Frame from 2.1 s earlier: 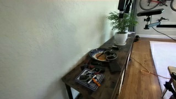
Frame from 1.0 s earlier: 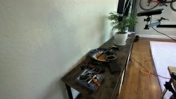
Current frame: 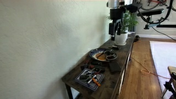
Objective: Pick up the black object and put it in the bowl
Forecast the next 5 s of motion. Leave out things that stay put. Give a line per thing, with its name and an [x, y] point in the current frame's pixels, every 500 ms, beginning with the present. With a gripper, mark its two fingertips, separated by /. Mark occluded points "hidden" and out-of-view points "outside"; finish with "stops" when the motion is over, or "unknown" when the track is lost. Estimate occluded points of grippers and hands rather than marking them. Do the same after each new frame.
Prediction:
gripper: [118, 35]/[113, 40] [118, 34]/[113, 40] [116, 39]/[111, 44] [111, 47]/[107, 53] [111, 48]/[107, 54] [110, 53]/[106, 59] [105, 58]/[103, 66] [104, 62]/[104, 70] [103, 64]/[105, 72] [102, 65]/[103, 73] [101, 67]/[102, 71]

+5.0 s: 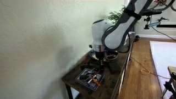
gripper: [101, 67]/[102, 71] [101, 67]/[101, 71] [99, 59]/[99, 62] [100, 53]/[100, 59] [100, 57]/[101, 64] [101, 62]/[101, 70] [100, 62]/[100, 70] [98, 62]/[99, 69] [97, 62]/[98, 69] [97, 63]/[97, 70] [97, 65]/[97, 71]

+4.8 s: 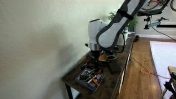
black oblong device: [97, 69] [98, 69] [98, 69] [99, 68] [100, 68] [101, 68] [101, 68] [102, 69] [102, 68] [103, 68] [103, 67]
gripper: [96, 63]/[97, 71] [97, 67]/[97, 71] [97, 67]/[97, 70] [98, 65]/[98, 68] [99, 60]/[99, 63] [100, 61]/[100, 67] [102, 63]/[104, 71] [103, 65]/[106, 72] [104, 67]/[106, 72] [104, 69]/[106, 72] [103, 68]/[105, 71]

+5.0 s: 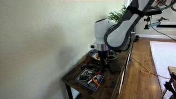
black oblong device: [103, 67] [104, 68] [105, 68] [105, 68] [105, 68] [105, 68] [105, 68] [105, 68] [104, 66] [103, 65] [103, 61]
gripper: [103, 68]/[105, 71] [104, 63]/[105, 67] [109, 67]/[111, 70] [107, 65]/[111, 70] [105, 62]/[109, 69] [104, 63]/[107, 70] [104, 65]/[106, 72] [104, 67]/[105, 73] [104, 68]/[105, 72] [104, 67]/[104, 70] [102, 60]/[102, 63]

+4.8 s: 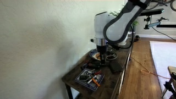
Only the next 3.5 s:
black oblong device: [103, 64] [103, 57] [102, 51] [100, 52] [98, 54] [97, 56] [98, 58] [98, 58]
gripper: [102, 63]/[103, 66] [102, 55]/[102, 58] [102, 51]/[102, 54] [100, 50]/[99, 53] [98, 54]/[98, 56] [98, 55]/[97, 58] [97, 52]/[95, 57] [98, 48]/[96, 53]

